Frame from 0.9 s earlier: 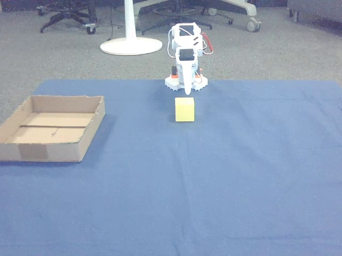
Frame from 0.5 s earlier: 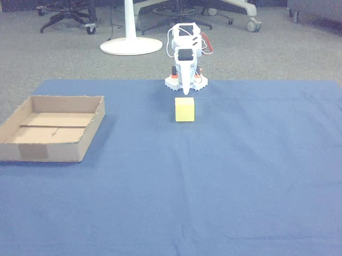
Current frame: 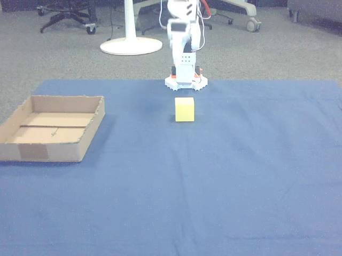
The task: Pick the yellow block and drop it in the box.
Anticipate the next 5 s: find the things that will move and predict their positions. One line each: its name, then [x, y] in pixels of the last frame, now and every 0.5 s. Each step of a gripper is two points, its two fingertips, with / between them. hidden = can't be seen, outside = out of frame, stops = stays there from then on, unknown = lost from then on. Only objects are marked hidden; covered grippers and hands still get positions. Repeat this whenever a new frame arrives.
yellow block: [185, 109] [185, 109] [180, 98] [146, 62] [65, 81] [34, 115] [30, 124] stops
white robot gripper: [177, 64]/[178, 65] [179, 102]/[181, 108] [179, 103]/[181, 100] [142, 62]/[150, 65] [56, 77]/[75, 79] [41, 102]/[62, 109] [125, 35]/[133, 44] [170, 66]/[171, 68] [183, 92]/[184, 90] [185, 94]/[185, 92] [185, 94]/[185, 92]

